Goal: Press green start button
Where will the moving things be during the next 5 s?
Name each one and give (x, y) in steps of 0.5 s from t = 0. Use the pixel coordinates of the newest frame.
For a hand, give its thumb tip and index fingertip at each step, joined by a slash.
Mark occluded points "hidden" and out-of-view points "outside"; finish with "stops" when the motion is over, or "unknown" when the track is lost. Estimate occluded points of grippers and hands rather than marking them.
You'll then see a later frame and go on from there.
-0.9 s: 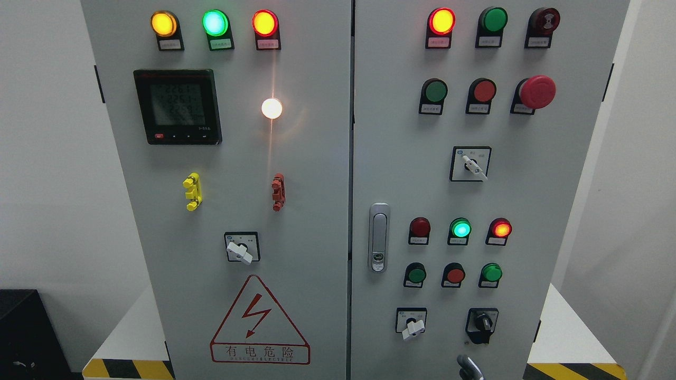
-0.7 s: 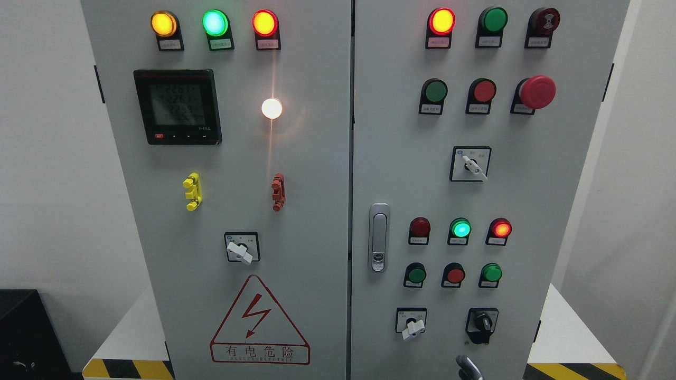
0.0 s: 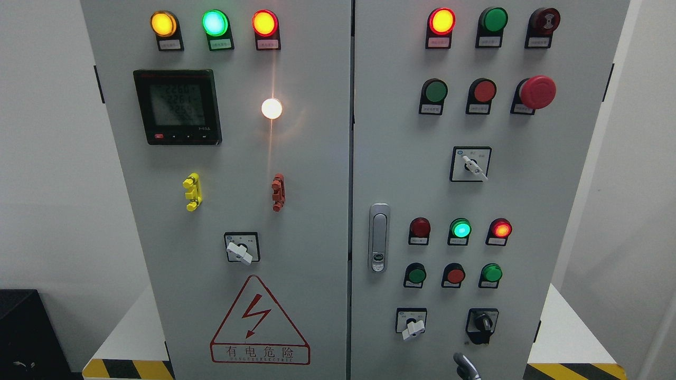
grey robot hand: (426, 379)/(456, 356) (422, 379)/(456, 345) (419, 379)/(455, 334) (417, 379)/(457, 318) (412, 377)/(453, 302) (406, 362)/(441, 290) (396, 353)/(429, 284) (391, 348)/(423, 280) (386, 343)/(417, 277) stops

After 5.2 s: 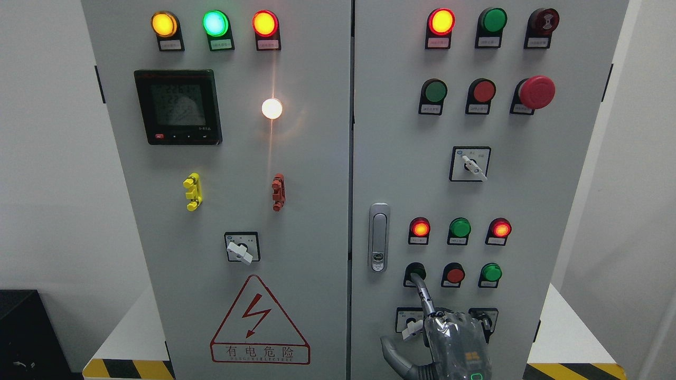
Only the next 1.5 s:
grey robot hand: (383, 339)/(413, 274) (386, 344)/(416, 281) (394, 358)/(431, 293) (404, 374)/(448, 303)

